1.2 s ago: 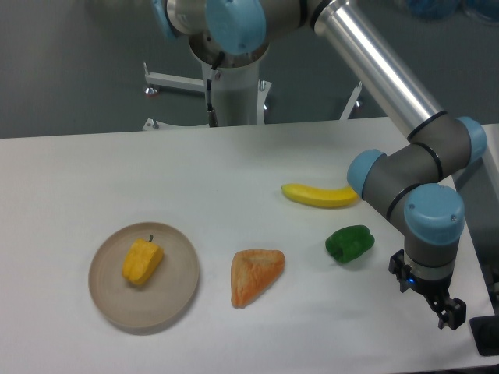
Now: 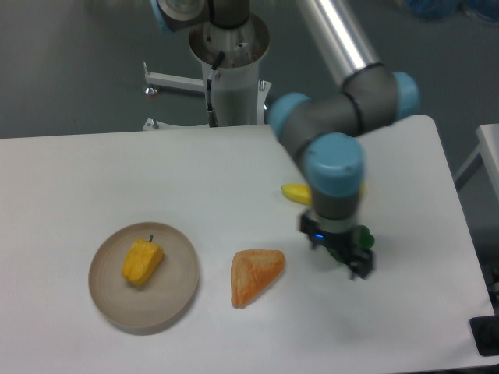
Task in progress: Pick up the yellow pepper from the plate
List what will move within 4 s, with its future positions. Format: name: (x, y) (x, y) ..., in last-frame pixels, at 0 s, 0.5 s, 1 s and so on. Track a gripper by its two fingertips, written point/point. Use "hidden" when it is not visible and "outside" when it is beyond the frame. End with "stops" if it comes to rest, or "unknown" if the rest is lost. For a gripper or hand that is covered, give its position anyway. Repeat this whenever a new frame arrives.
yellow pepper: (143, 262) (143, 262) (143, 262) (143, 262) (142, 262) (141, 263) (178, 261) (215, 258) (252, 256)
robot gripper: (313, 248)/(353, 278) (220, 242)/(262, 265) (145, 238)/(188, 255) (130, 238)/(171, 256) (122, 240)/(160, 257) (122, 243)/(156, 259) (164, 241)/(194, 258) (206, 238)/(232, 257) (247, 236)/(270, 256)

